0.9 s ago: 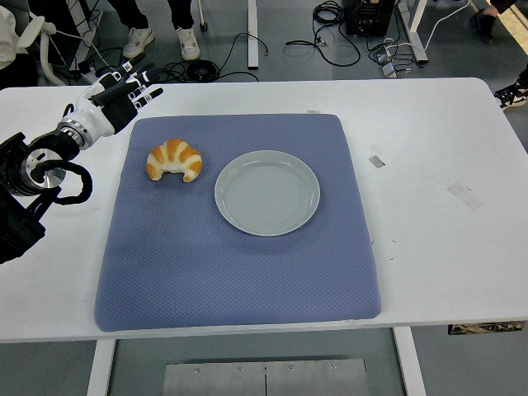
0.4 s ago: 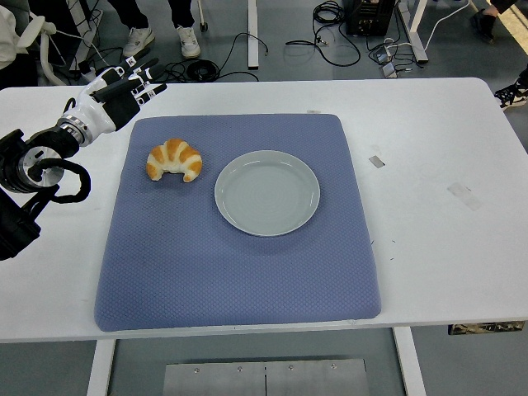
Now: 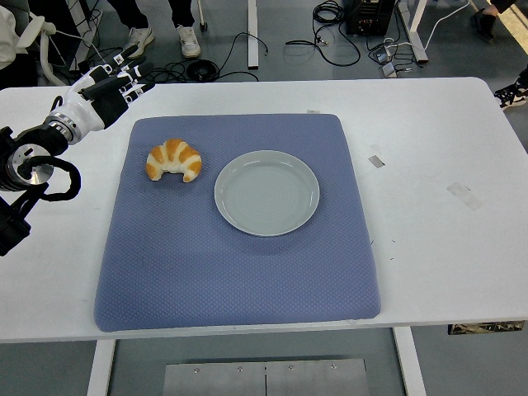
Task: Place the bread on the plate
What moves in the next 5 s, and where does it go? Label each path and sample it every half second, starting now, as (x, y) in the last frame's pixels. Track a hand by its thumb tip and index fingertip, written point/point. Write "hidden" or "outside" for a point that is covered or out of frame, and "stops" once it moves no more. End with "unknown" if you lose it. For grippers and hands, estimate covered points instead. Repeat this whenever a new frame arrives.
golden croissant: (174, 159) (174, 159) (174, 159) (174, 159) (174, 159) (174, 159) (174, 159) (174, 159) (174, 162) (176, 157) (216, 159)
black and white robot hand: (151, 66)/(137, 47) (154, 73)/(141, 50) (158, 95)/(141, 64) (166, 106)/(161, 63) (156, 137)/(161, 87) (164, 163)/(177, 109) (173, 173)/(190, 120) (172, 173)/(190, 127) (169, 173)/(185, 141) (174, 160)/(187, 139) (213, 161)/(229, 140)

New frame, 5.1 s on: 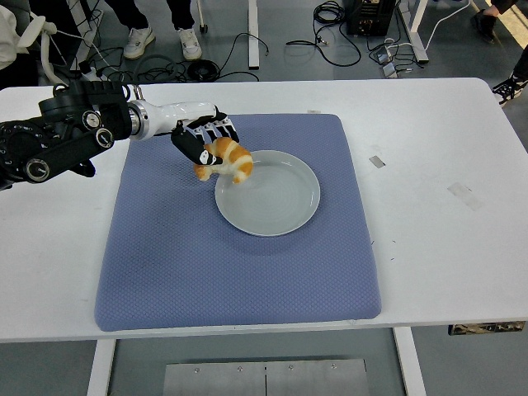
golden croissant: (224, 159) (255, 175) (265, 181) stops
black and white robot hand: (222, 162)/(238, 140) (252, 177)/(271, 158) (263, 183)/(281, 163) (262, 185)/(282, 159) (263, 180)/(288, 132) (265, 158)/(288, 94) (255, 125)/(262, 61) (226, 95)/(215, 42) (197, 77)/(178, 39) (159, 77)/(139, 54) (143, 87)/(120, 74)

